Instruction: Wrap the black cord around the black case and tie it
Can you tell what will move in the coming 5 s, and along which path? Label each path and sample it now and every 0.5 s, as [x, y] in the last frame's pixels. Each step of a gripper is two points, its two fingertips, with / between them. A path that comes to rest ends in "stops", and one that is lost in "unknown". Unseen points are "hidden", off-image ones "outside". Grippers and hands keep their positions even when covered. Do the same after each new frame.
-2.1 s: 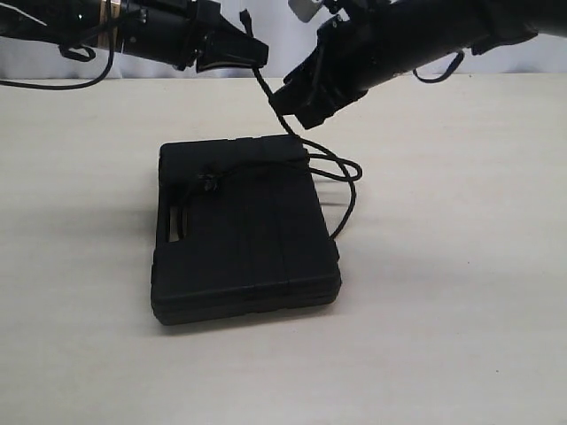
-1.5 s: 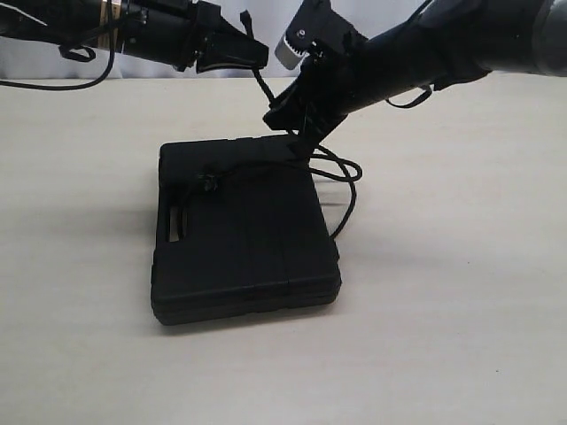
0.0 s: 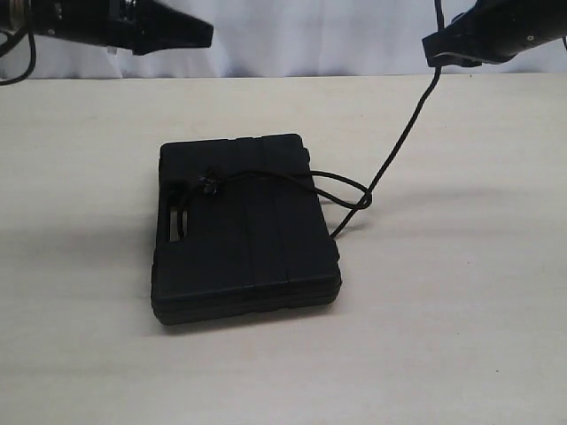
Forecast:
black plastic case: [244, 227] [244, 227] [243, 227] [239, 226] [217, 219] [188, 190] [207, 181] [222, 173] [228, 173] [225, 187] [219, 182]
black cord: [315, 174] [315, 174] [315, 175] [315, 177] [309, 181] [288, 179] [302, 176] [314, 174] [317, 176] [315, 187] [312, 185]
robot's left gripper: [219, 33]/[219, 33] outside [130, 181]/[159, 188] [150, 212]/[181, 216] [143, 204]/[156, 203] [109, 170]/[124, 169] [128, 163]/[143, 160] [145, 154]/[159, 152] [138, 153]/[152, 149] [141, 175]/[155, 171] [136, 166]/[149, 163]
robot's right gripper: [429, 58]/[433, 57] [429, 58]/[433, 58] [423, 72]/[427, 71] [423, 72]/[426, 71] [443, 79]/[446, 79] [526, 114]/[530, 115] outside outside outside stops

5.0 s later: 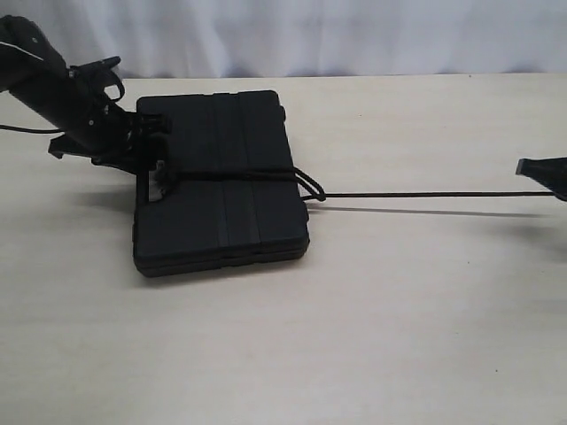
black plastic case: [219, 182] [250, 189] stops
black cord: [312, 185] [335, 180] stops
robot's left gripper: [136, 166]/[149, 163] [102, 145]/[131, 145] [96, 109]/[113, 109] [89, 135]/[89, 135] [64, 132]/[64, 132] outside outside outside outside stops
robot's right gripper: outside outside [550, 175]/outside outside outside outside outside outside outside outside outside

